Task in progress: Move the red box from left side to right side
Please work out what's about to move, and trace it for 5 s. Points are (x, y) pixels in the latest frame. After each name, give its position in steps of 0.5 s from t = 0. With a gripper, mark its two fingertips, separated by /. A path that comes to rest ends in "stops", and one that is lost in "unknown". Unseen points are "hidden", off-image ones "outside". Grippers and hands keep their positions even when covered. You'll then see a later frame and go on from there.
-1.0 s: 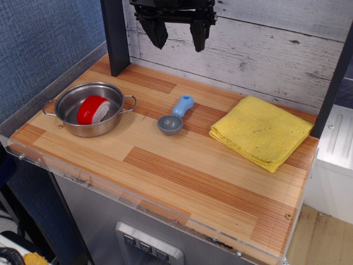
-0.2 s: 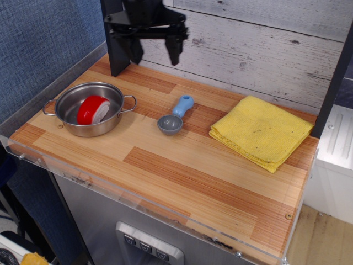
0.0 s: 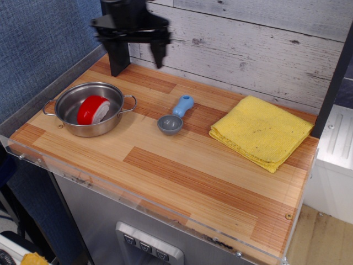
red and white toy sushi: (93, 111) (93, 111) (93, 111) (92, 111) (91, 110) (95, 93) (99, 75) (146, 85) (184, 117) (186, 148) (185, 168)
black robot gripper: (120, 66)/(159, 68) (86, 70)/(123, 74) (73, 91)/(109, 97) (76, 102)/(108, 107) (79, 113)/(108, 118) (83, 96)/(111, 100) (88, 78)/(114, 83) (135, 87)/(160, 95) (173, 118)/(199, 130) (175, 149)/(200, 163) (174, 169)/(198, 184)

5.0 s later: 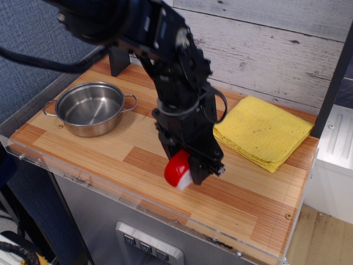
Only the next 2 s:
red and white toy sushi: (185, 168) (188, 179) stops
black robot gripper: (174, 169)/(198, 184) (174, 177)/(200, 196) (172, 175)/(202, 196) (164, 145)/(200, 166) (150, 99)/(192, 114)

